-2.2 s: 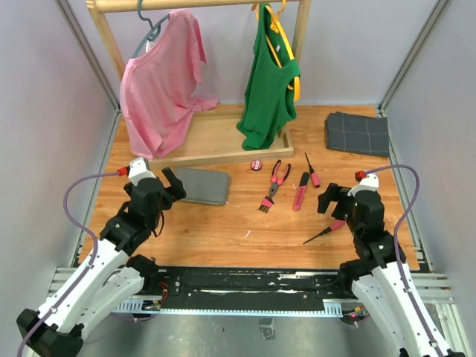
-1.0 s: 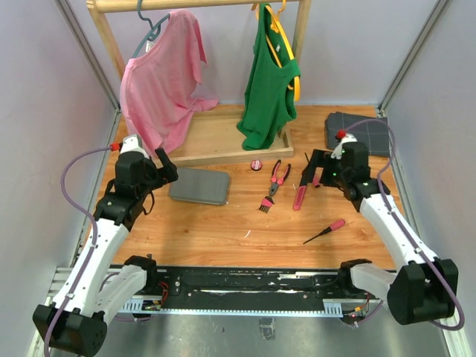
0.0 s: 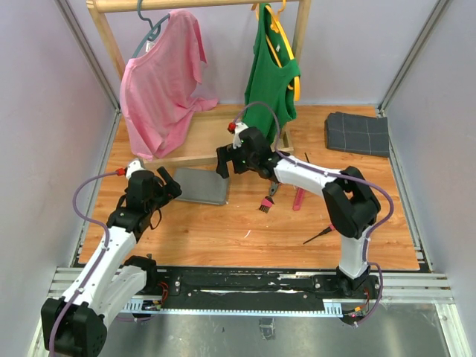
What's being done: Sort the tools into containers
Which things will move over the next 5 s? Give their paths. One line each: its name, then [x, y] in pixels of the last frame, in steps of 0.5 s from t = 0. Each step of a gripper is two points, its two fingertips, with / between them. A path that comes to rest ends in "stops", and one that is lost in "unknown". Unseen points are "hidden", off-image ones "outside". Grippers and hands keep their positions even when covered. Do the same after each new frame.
grey plastic tool case: [199, 186] [199, 186] [199, 187] [198, 196] [191, 206] [203, 212] [219, 216] stops
robot's left gripper: [156, 197]/[177, 184] [158, 201]/[179, 187] [160, 203]/[180, 190] [163, 206]/[183, 192] [166, 204]/[186, 192] [186, 205]/[204, 200] [207, 209]/[223, 207] [203, 211]/[218, 208] [205, 211]/[217, 209] stops
robot's right gripper: [217, 171]/[237, 162] [206, 173]/[224, 164] [202, 182]/[218, 173] [205, 200]/[221, 190] [192, 230]/[206, 216] [216, 226]/[235, 212] [237, 214]/[261, 208] [235, 214]/[258, 214] [230, 210]/[246, 216] [227, 207]/[237, 214] [229, 209]/[237, 215]

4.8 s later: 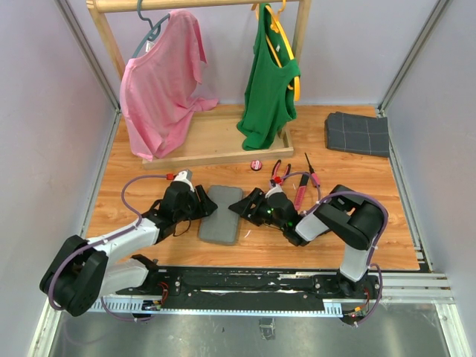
grey plastic tool case: [221, 215] [223, 216] [223, 216] [221, 212] [222, 211] [225, 212] [228, 208] [236, 203] [250, 201] [265, 197] [276, 195]
robot's left gripper: [206, 210]/[217, 207] [209, 210]/[219, 207] [210, 209]/[219, 206] [209, 206]/[218, 204] [207, 203]/[216, 201] [213, 207]/[222, 204] [211, 206]/[221, 203] [203, 203]/[217, 201] [201, 200]/[216, 199] [200, 191]/[216, 193] [204, 172]/[220, 183]
robot's right gripper: [229, 208]/[237, 214] [231, 211]/[240, 216] [231, 210]/[240, 215] [230, 206]/[237, 211] [227, 204]/[233, 210] [223, 205]/[227, 211] [223, 203]/[229, 208] [229, 197]/[237, 198] [242, 197]/[252, 194] [256, 200]/[267, 191] [268, 196]/[278, 185]

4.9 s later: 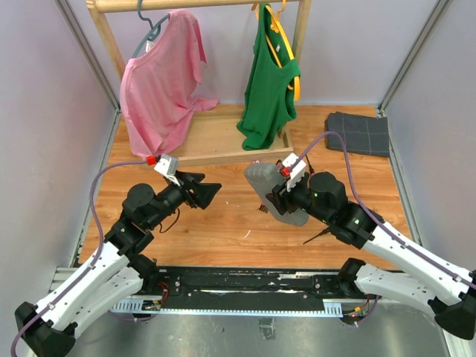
grey plastic tool case: [277, 194] [265, 205] [243, 220] [234, 223] [231, 220] [229, 219] [229, 224] [230, 228] [232, 230] [233, 227] [235, 223]
robot's left gripper: [205, 176]/[221, 184] [211, 181]/[222, 203] [221, 202]/[224, 228] [229, 207]/[229, 234] [232, 212]/[232, 231] [229, 209]/[230, 228] [228, 213]/[228, 231] [225, 221]/[224, 240] [226, 221]/[224, 241] [227, 212]/[225, 242] [231, 211]/[229, 240]
robot's right gripper: [267, 194]/[277, 184] [257, 211]/[263, 196] [246, 231]/[246, 215] [241, 229]/[240, 212] [239, 229]/[238, 212] [243, 231]/[244, 209] [249, 238]/[251, 214] [246, 243]/[249, 220] [245, 241]/[247, 223] [254, 240]/[256, 224] [256, 235]/[258, 219]

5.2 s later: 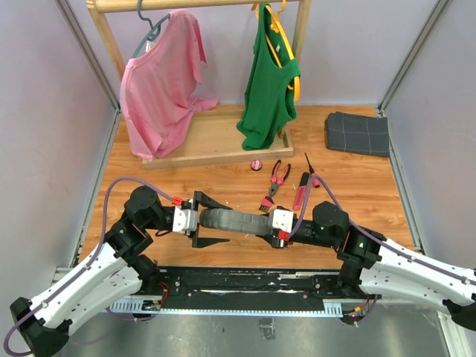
grey plastic tool case: [236, 222] [234, 221] [234, 221] [233, 222] [234, 221] [237, 220] [235, 216] [232, 213] [232, 213] [231, 214] [230, 217]
robot's left gripper: [233, 211]/[230, 240] [234, 214]/[231, 240] [234, 215]/[233, 235] [231, 215]/[231, 233] [230, 213]/[230, 230] [227, 211]/[227, 229] [224, 209]/[224, 225] stops
robot's right gripper: [256, 234]/[258, 217] [255, 234]/[256, 217] [254, 234]/[254, 217] [253, 233]/[253, 216] [250, 233]/[251, 208] [253, 236]/[255, 207] [241, 246]/[238, 219] [239, 247]/[235, 221] [237, 244]/[234, 221] [236, 233]/[236, 214] [234, 232]/[233, 223]

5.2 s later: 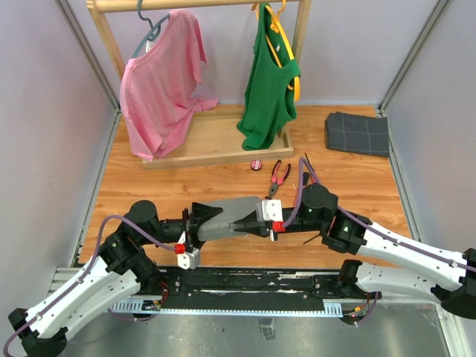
grey plastic tool case: [230, 219] [229, 218] [228, 218] [228, 215] [230, 209] [231, 208] [230, 209] [229, 209] [228, 211] [228, 213] [228, 207]
robot's left gripper: [222, 210]/[222, 225] [221, 210]/[221, 225] [220, 210]/[220, 224] [216, 199]/[218, 213] [214, 195]/[217, 209] [219, 203]/[220, 217] [219, 203]/[220, 217] [219, 203]/[220, 217] [219, 205]/[220, 218] [218, 206]/[219, 220] [214, 193]/[216, 207]
robot's right gripper: [234, 231]/[233, 226] [231, 231]/[231, 227] [228, 231]/[228, 227] [233, 247]/[233, 244] [241, 248]/[240, 232] [241, 225]/[242, 207] [237, 231]/[235, 212] [235, 230]/[233, 212] [235, 231]/[234, 219] [233, 225]/[233, 221] [239, 251]/[238, 248]

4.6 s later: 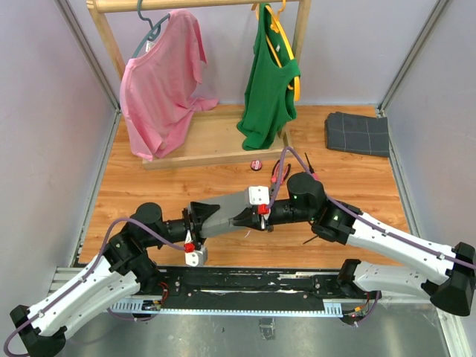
grey plastic tool case: [228, 213] [228, 206] [228, 200] [227, 203] [227, 205] [226, 204] [225, 203] [225, 204] [225, 207] [225, 203] [225, 199]
robot's left gripper: [218, 206]/[219, 220] [214, 193]/[216, 207] [216, 197]/[218, 210] [218, 201]/[219, 214] [217, 200]/[218, 213] [216, 198]/[218, 211] [216, 198]/[218, 211] [216, 200]/[218, 213] [216, 201]/[218, 214] [217, 206]/[217, 219] [212, 193]/[215, 206]
robot's right gripper: [233, 226]/[233, 222] [240, 252]/[239, 247] [241, 230]/[241, 217] [234, 226]/[234, 210] [234, 233]/[233, 220] [237, 241]/[235, 227] [234, 223]/[234, 205] [232, 224]/[232, 209] [234, 227]/[233, 214] [232, 231]/[232, 221] [239, 257]/[238, 250]

